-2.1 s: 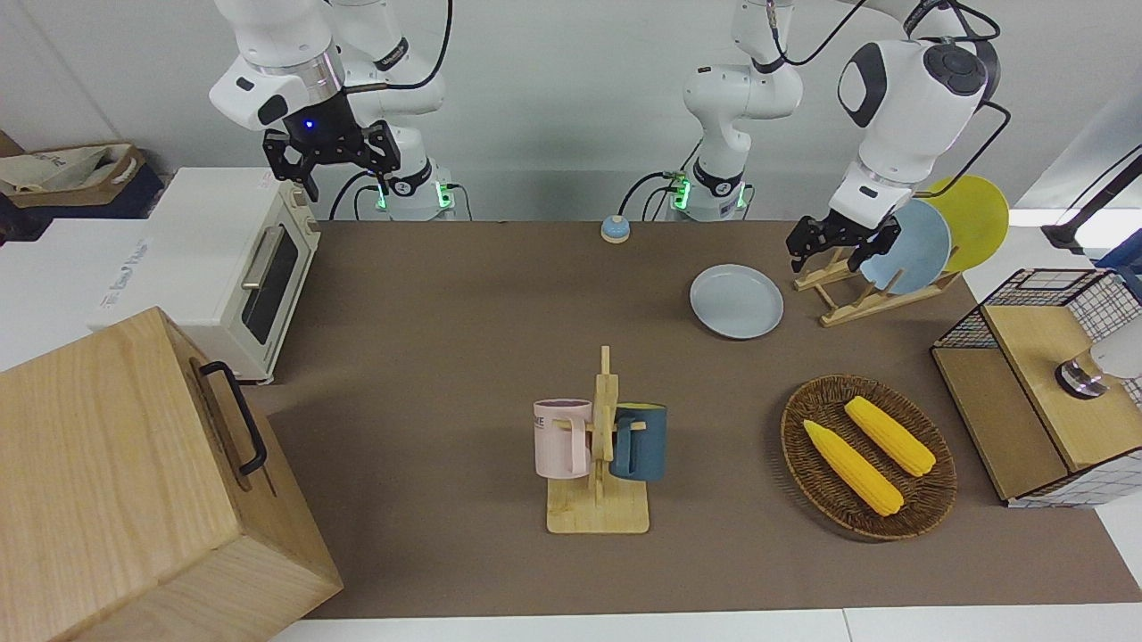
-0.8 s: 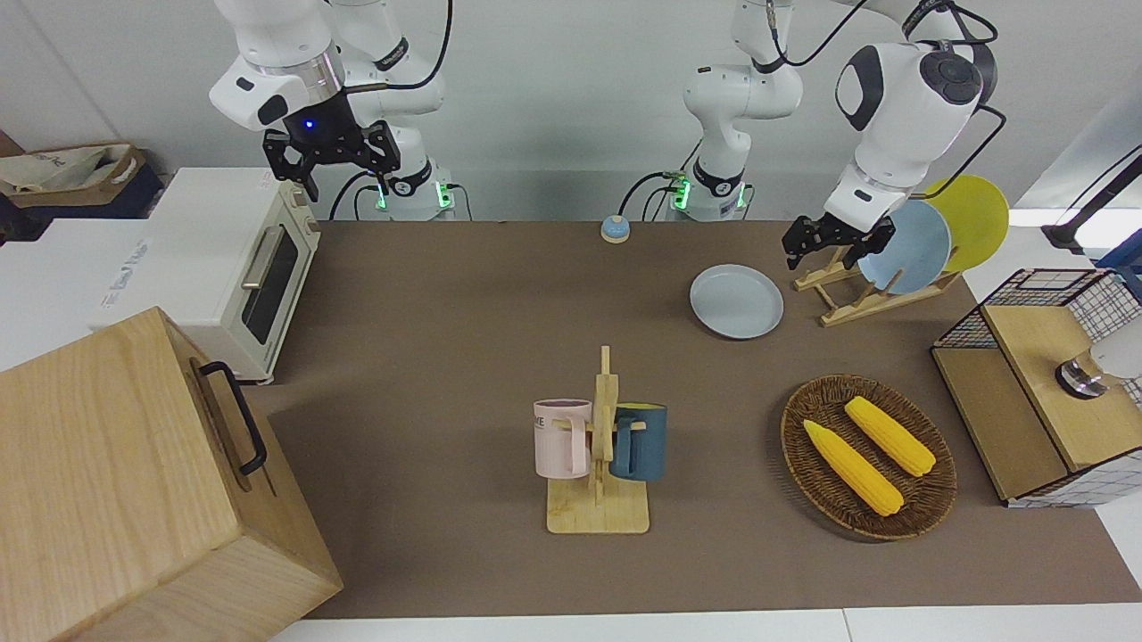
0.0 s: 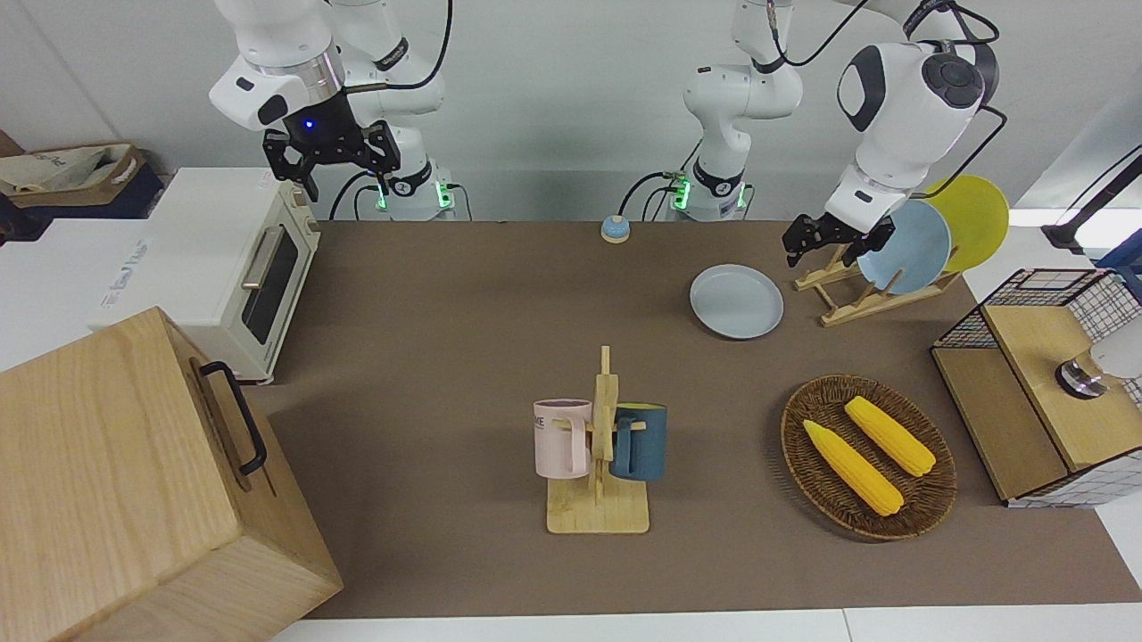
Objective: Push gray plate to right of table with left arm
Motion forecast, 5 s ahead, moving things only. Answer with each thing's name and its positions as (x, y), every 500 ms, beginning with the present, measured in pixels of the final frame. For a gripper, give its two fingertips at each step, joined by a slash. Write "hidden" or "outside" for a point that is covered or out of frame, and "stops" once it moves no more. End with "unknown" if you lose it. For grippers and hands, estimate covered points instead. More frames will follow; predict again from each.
robot's left gripper: (792, 261)/(842, 260) (780, 261)/(829, 260) (769, 269)/(816, 268) (779, 279)/(823, 278) (783, 289)/(825, 287) (775, 292)/(817, 290) (770, 293)/(811, 292) (756, 299)/(797, 299) (760, 304)/(784, 304) (771, 305)/(775, 305) (770, 304)/(772, 304)

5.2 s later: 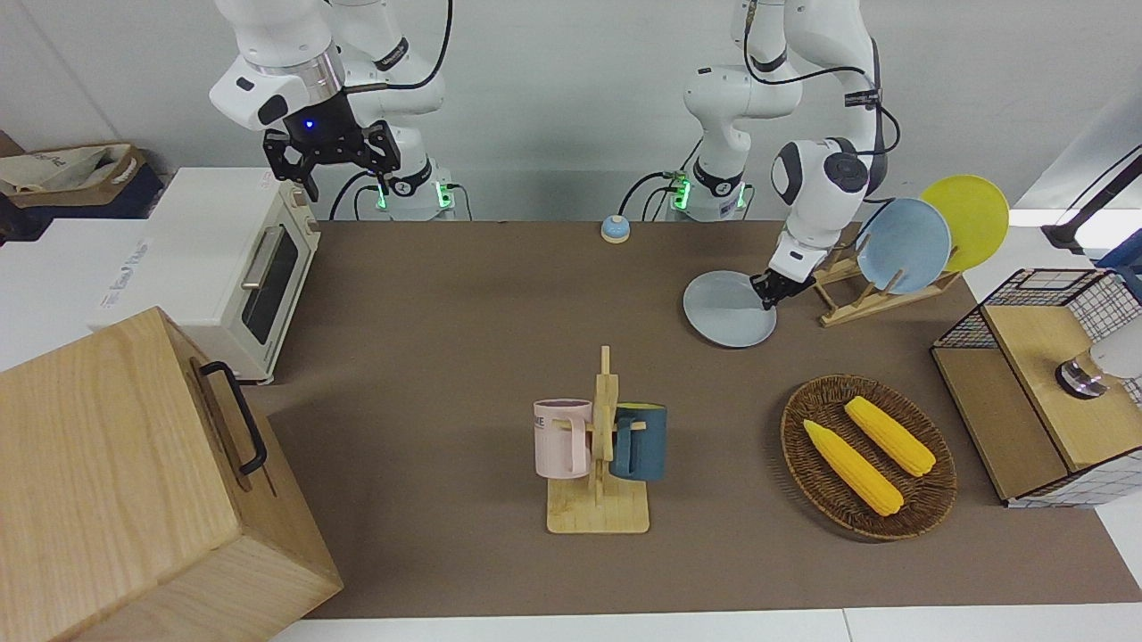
gray plate: (730, 309) (705, 311) (670, 314) (641, 319) (597, 319) (550, 320) (503, 321) (479, 318) (455, 316) stops
robot's left gripper: (766, 305)/(769, 304) (739, 305)/(741, 305) (705, 303)/(707, 303) (676, 307)/(678, 307) (638, 307)/(640, 306) (585, 308)/(588, 308) (541, 306)/(543, 306) (510, 304)/(512, 304) (495, 302)/(498, 302) (489, 303)/(493, 302) (478, 308)/(510, 299)

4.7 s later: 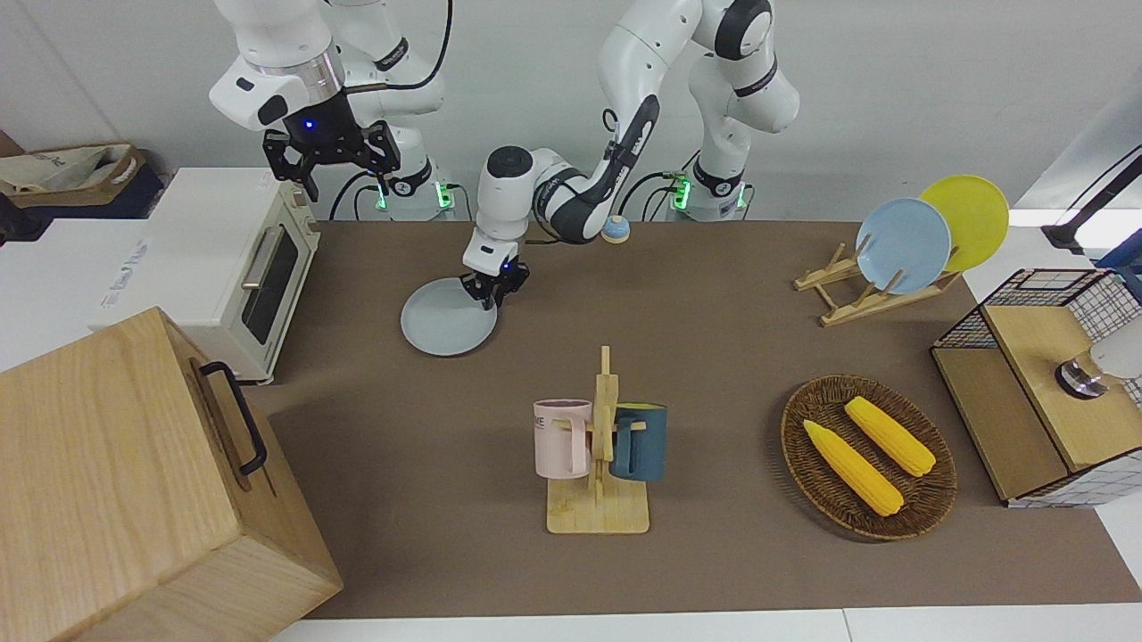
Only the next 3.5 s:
robot's left gripper: (486, 305)/(497, 302) (475, 307)/(515, 296) (504, 302)/(546, 289) (551, 298)/(597, 284) (629, 279)/(680, 268) (725, 261)/(778, 251) (801, 237)/(855, 229) (812, 219)/(866, 214)

